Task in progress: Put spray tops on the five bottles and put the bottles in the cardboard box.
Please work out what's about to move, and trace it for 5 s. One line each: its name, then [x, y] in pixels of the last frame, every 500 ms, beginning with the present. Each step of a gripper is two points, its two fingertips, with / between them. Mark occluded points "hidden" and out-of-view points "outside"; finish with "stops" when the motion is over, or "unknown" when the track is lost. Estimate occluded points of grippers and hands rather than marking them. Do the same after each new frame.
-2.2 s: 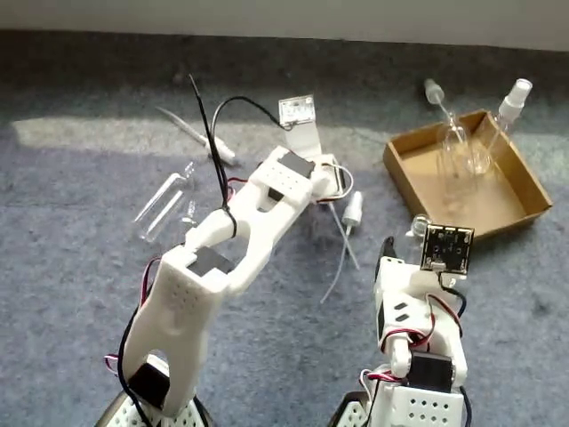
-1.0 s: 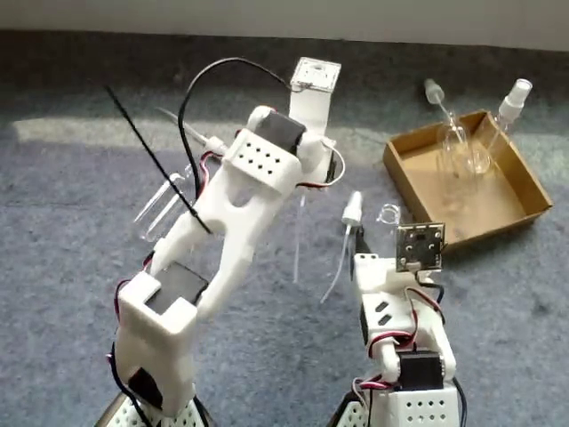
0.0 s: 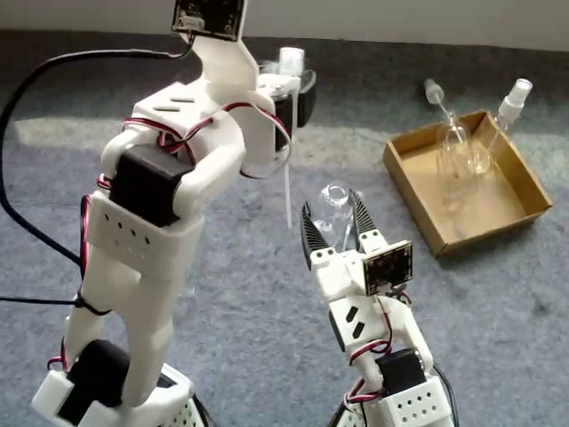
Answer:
white spray top: [290, 103] [302, 107] [315, 111] [325, 124] [331, 143] [333, 169] [334, 196] [334, 203] stops
left gripper: [274, 64]/[313, 72] [288, 70]/[326, 79] [303, 75]/[340, 85] [313, 91]/[348, 103] [321, 116]/[353, 128] [324, 146]/[353, 159] [327, 176]/[353, 190] [327, 182]/[353, 196] [322, 184]/[349, 198] [317, 184]/[348, 200] [316, 184]/[350, 201]
right gripper: [306, 201]/[350, 189] [304, 207]/[347, 193] [301, 212]/[344, 198] [301, 215]/[343, 200] [302, 216]/[343, 200] [302, 217]/[344, 202] stops

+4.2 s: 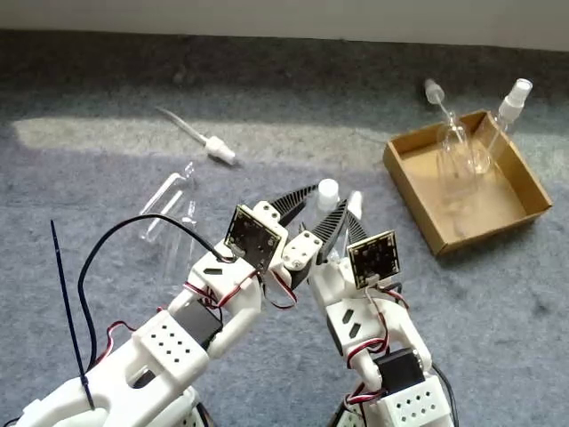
white spray top: [328, 205] [330, 204] [333, 203] [338, 202] [356, 201] [395, 193] [432, 178] [458, 160] [484, 142] [469, 137] [455, 132]
clear plastic bottle: [328, 231] [330, 232] [331, 232] [336, 232] [352, 229] [387, 223] [420, 207] [442, 187] [465, 167] [454, 163] [442, 158]
left gripper: [318, 185]/[347, 199] [317, 184]/[349, 201] [315, 183]/[351, 202] [303, 182]/[337, 201] [246, 183]/[264, 191] [206, 194]/[217, 199] [195, 208]/[207, 213] [197, 220]/[209, 223] [199, 232]/[211, 234] stops
right gripper: [301, 220]/[344, 205] [303, 219]/[346, 205] [305, 218]/[348, 205] [310, 217]/[353, 205] [327, 211]/[370, 203] [362, 199]/[410, 197] [396, 181]/[445, 185] [422, 161]/[467, 170] [447, 141]/[488, 156] [436, 137]/[476, 150] [425, 133]/[464, 144]

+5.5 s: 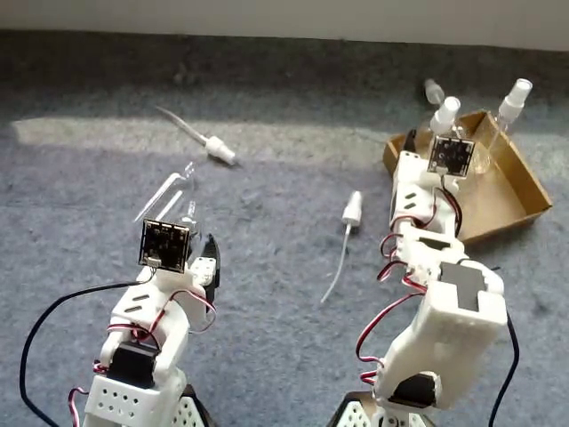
left gripper: [199, 232]/[211, 234] [199, 232]/[211, 234] [199, 232]/[211, 234] [199, 232]/[211, 234] [199, 232]/[211, 234] [199, 232]/[211, 234] [199, 232]/[211, 234] [194, 231]/[205, 233] [142, 231]/[154, 229] [104, 237]/[114, 233] [71, 245]/[81, 239]
right gripper: [413, 130]/[452, 139] [413, 125]/[451, 135] [413, 122]/[450, 131] [411, 123]/[450, 131] [413, 127]/[460, 133] [417, 124]/[465, 130] [417, 128]/[466, 133] [424, 120]/[473, 124] [413, 115]/[466, 113] [319, 163]/[367, 154] [206, 224]/[247, 207]

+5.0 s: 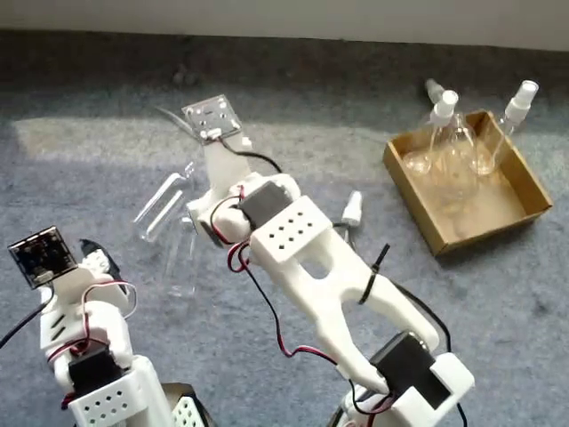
clear plastic bottle: [183, 252] [183, 252] [183, 252] [182, 252] [179, 253] [176, 253] [188, 250] [210, 245] [242, 239] [279, 236] [307, 250]
left gripper: [71, 245]/[81, 239] [64, 245]/[73, 239] [57, 245]/[66, 239] [54, 245]/[63, 238] [54, 245]/[63, 238] [54, 245]/[63, 238] [54, 245]/[63, 238] [54, 245]/[63, 238] [54, 245]/[63, 238] [57, 244]/[66, 238] [67, 241]/[76, 236]
right gripper: [206, 224]/[247, 207] [198, 230]/[240, 220] [191, 236]/[232, 232] [183, 241]/[223, 240] [176, 245]/[212, 244] [169, 248]/[202, 248] [177, 247]/[209, 247] [196, 242]/[228, 241] [226, 238]/[258, 234] [262, 236]/[294, 228] [286, 246]/[318, 232]

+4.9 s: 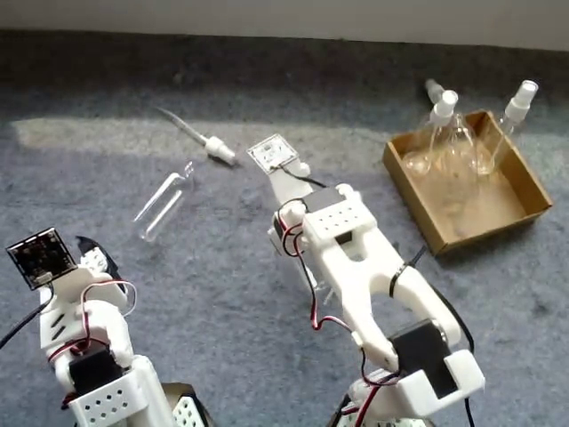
clear plastic bottle: [306, 250] [310, 249] [310, 249] [310, 249] [310, 249] [310, 249] [310, 246] [308, 233] [308, 202] [336, 159] [368, 192]
left gripper: [67, 241]/[76, 236] [67, 241]/[76, 236] [67, 241]/[77, 236] [68, 241]/[77, 236] [68, 241]/[77, 236] [68, 241]/[77, 236] [68, 241]/[77, 236] [69, 240]/[79, 235] [78, 238]/[87, 233] [103, 232]/[114, 229] [121, 228]/[132, 226]
right gripper: [286, 246]/[317, 233] [286, 246]/[323, 229] [291, 217]/[335, 195] [297, 220]/[342, 196] [289, 245]/[327, 225] [283, 250]/[320, 231] [281, 246]/[314, 227] [277, 234]/[307, 215] [278, 206]/[311, 187] [308, 160]/[348, 144] [336, 193]/[383, 176]

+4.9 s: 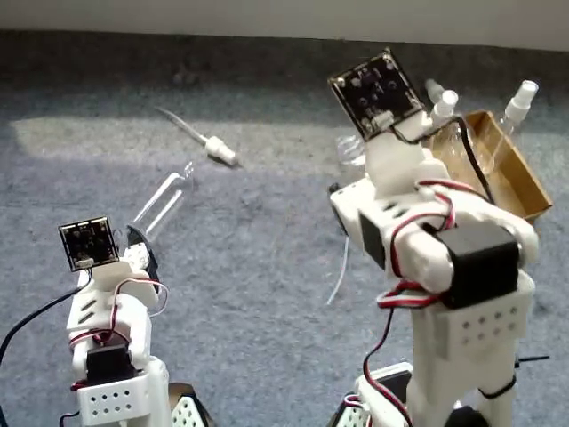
clear plastic bottle: [365, 185] [377, 221] [389, 257] [390, 258] [423, 258] [459, 262] stops
left gripper: [116, 228]/[127, 225] [141, 231]/[152, 231] [166, 235]/[178, 237] [181, 234]/[192, 237] [229, 229]/[240, 236] [283, 221]/[294, 228] [321, 214]/[338, 222] [338, 202]/[363, 208] [340, 205]/[369, 208] [340, 207]/[368, 210] [341, 209]/[364, 211]
right gripper: [333, 187]/[380, 169] [349, 217]/[394, 205] [365, 246]/[407, 242] [367, 244]/[410, 242] [404, 236]/[445, 245] [446, 238]/[485, 255] stops

